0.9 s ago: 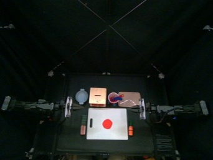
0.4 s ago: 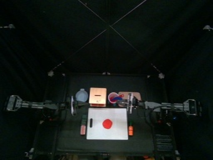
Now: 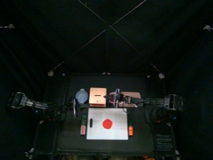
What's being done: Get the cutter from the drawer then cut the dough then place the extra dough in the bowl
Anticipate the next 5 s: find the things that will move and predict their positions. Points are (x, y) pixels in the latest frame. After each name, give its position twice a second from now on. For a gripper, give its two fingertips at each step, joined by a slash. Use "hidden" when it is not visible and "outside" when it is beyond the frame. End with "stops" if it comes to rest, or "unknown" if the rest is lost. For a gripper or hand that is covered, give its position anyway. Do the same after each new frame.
wooden drawer with red front: (98, 100) (98, 100) (98, 100) (98, 100) (98, 100) (98, 100) (98, 100) (98, 100) (98, 102) (97, 104) (97, 106)
left gripper: (86, 107)/(86, 107) (91, 107)/(91, 108) (98, 110)/(98, 111) (99, 109)/(98, 110) (99, 108)/(98, 109) (99, 106)/(97, 106) (99, 105)/(97, 106) (99, 106)/(97, 106) (98, 108)/(97, 108) (98, 111)/(97, 111) (97, 113)/(96, 112)
right gripper: (103, 97)/(103, 96) (94, 95)/(94, 94) (94, 96)/(94, 95) stops

